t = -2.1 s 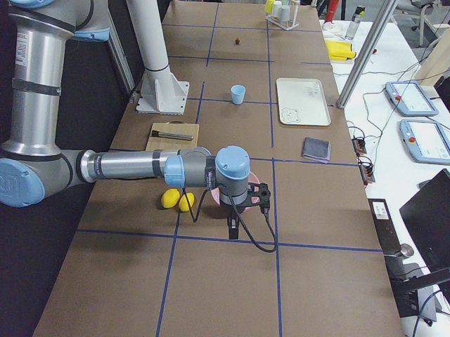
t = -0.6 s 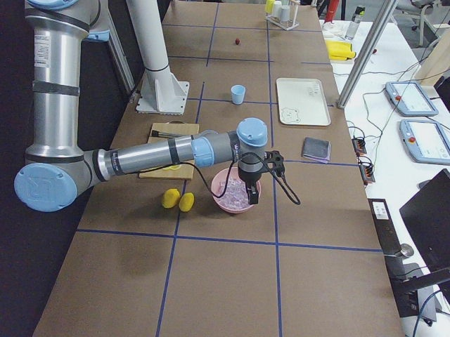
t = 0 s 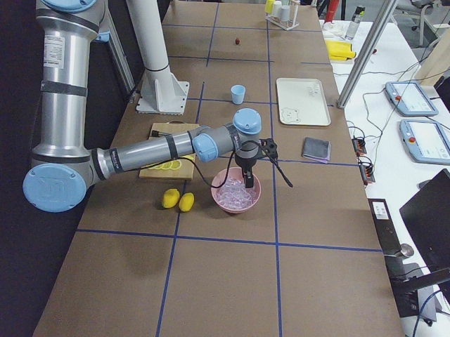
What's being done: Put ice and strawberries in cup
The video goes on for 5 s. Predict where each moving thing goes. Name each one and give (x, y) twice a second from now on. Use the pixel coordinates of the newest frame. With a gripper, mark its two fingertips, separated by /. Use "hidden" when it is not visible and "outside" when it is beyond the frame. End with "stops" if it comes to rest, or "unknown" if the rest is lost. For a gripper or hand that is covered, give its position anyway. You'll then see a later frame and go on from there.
clear ice cube: (237, 199) (237, 199) (237, 199) (237, 199) (237, 199) (237, 199) (239, 194) (241, 190) (242, 185) (249, 156) (255, 125)
robot's right gripper: (243, 167)/(247, 186) (236, 172)/(240, 191) (232, 176)/(237, 195) (231, 178)/(235, 196) (230, 180)/(234, 198) (230, 182)/(234, 199) (231, 187)/(234, 196) (232, 187)/(234, 193) (238, 180)/(240, 186) (249, 156)/(251, 161) (255, 126)/(257, 131)

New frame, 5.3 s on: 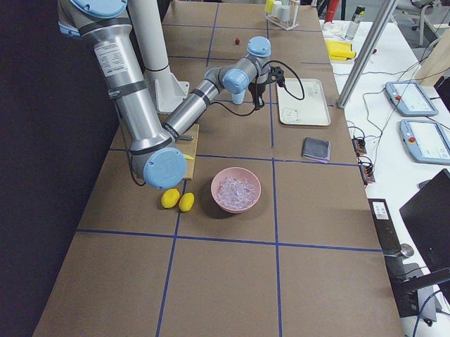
clear ice cube: (259, 108) (252, 99) (245, 91) (241, 86) hidden hidden hidden hidden hidden hidden hidden
robot's right gripper: (255, 105)/(257, 110) (250, 86)/(251, 90) (243, 81)/(243, 84) (239, 84)/(240, 87) (238, 82)/(239, 88) (238, 78)/(240, 88) (242, 83)/(245, 94) (244, 99)/(250, 112) (246, 124)/(255, 139) (242, 145)/(252, 161) (238, 158)/(250, 174)

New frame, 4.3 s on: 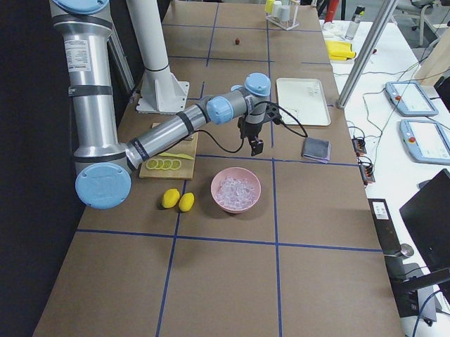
robot's right gripper: (243, 137)/(253, 153) (239, 154)/(251, 170) (239, 159)/(251, 177) (244, 159)/(255, 176) (246, 160)/(257, 178) (248, 167)/(258, 185) (240, 171)/(250, 188) (235, 172)/(245, 187) (235, 173)/(244, 188) (234, 176)/(243, 190) (236, 181)/(239, 185)

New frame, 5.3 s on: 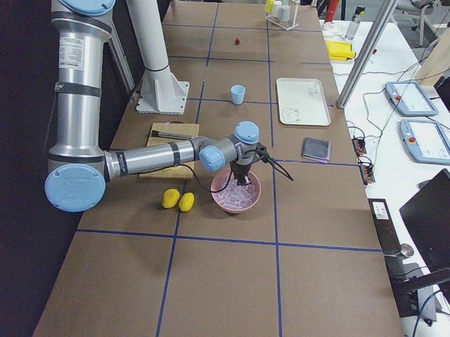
clear ice cube: (244, 184) (248, 168) (253, 151) (254, 134) (248, 112) (241, 91) hidden hidden hidden hidden hidden
robot's right gripper: (236, 180)/(239, 184) (241, 174)/(244, 178) (248, 156)/(250, 161) (253, 130)/(253, 134) (247, 103)/(247, 106) (241, 84)/(241, 87) (238, 81)/(238, 84) (237, 86)/(237, 88) (237, 82)/(237, 89) (240, 78)/(240, 88) (243, 88)/(246, 100)

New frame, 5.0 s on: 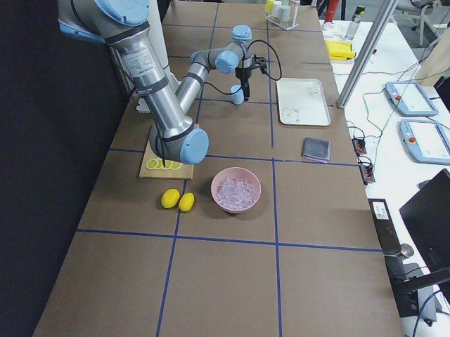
robot's right gripper: (243, 88)/(246, 100) (243, 109)/(249, 122) (243, 129)/(250, 144) (239, 148)/(247, 164) (239, 165)/(247, 183) (237, 174)/(245, 191) (236, 179)/(243, 197) (236, 184)/(242, 200) (236, 186)/(241, 200) (237, 188)/(241, 198) (239, 191)/(241, 196)

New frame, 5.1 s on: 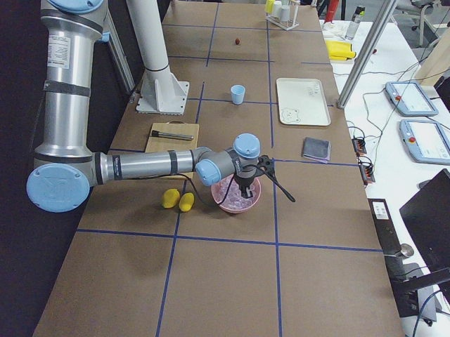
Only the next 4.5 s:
clear ice cube: (248, 197) (255, 184) (262, 171) (263, 152) (259, 127) (255, 102) (247, 93) hidden hidden hidden
robot's right gripper: (241, 190)/(243, 195) (249, 183)/(251, 189) (256, 172)/(258, 177) (263, 145)/(264, 150) (260, 116)/(261, 120) (252, 96)/(252, 100) (241, 84)/(241, 88) (238, 82)/(238, 85) stops

